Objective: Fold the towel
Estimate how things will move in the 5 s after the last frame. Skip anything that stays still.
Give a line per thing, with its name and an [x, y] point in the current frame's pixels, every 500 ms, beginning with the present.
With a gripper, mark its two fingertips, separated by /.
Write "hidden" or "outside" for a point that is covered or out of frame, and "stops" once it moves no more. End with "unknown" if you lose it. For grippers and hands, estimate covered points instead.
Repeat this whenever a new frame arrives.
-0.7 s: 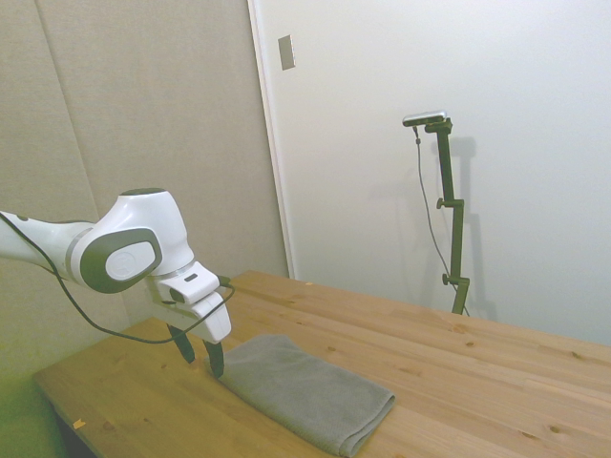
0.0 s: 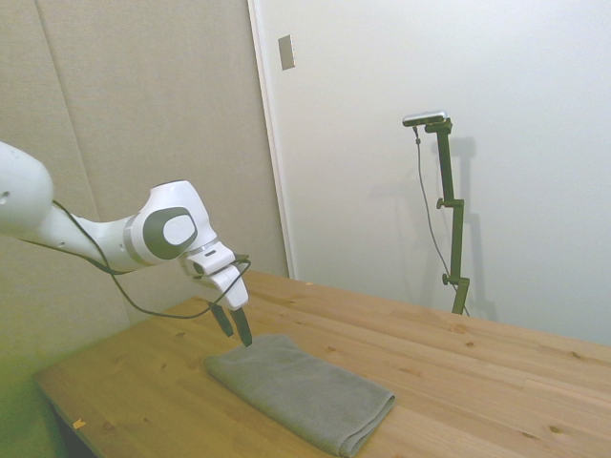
gray towel: [302, 389] [302, 389] [302, 389] [302, 389] [302, 389] [305, 390] [307, 391] [308, 391] [307, 387] [304, 380] [301, 373]
gripper: [250, 343]/[234, 333] [252, 332]/[237, 327] [248, 339]/[233, 340] [248, 344]/[233, 346] [259, 347]/[244, 351] [265, 353]/[250, 356] [263, 356]/[251, 358] [257, 357]/[251, 358] [256, 335]/[255, 335] [255, 309]/[255, 309] [264, 304]/[264, 304]

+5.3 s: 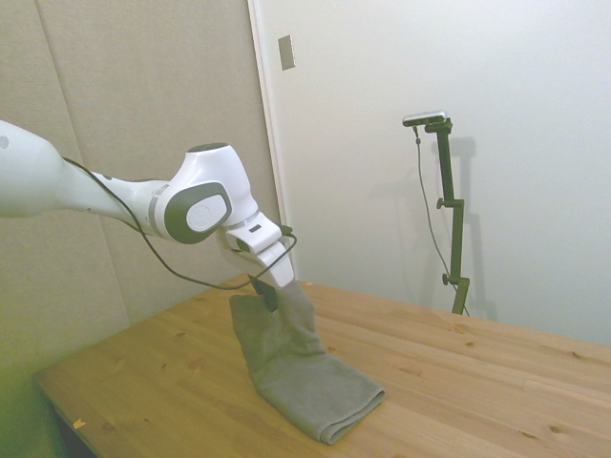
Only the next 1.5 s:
gray towel: [300, 368] [309, 375] [316, 382] [319, 390]
gripper: [279, 310]/[279, 309] [297, 331]/[296, 330] [310, 345]/[309, 344] [310, 343]/[305, 339]

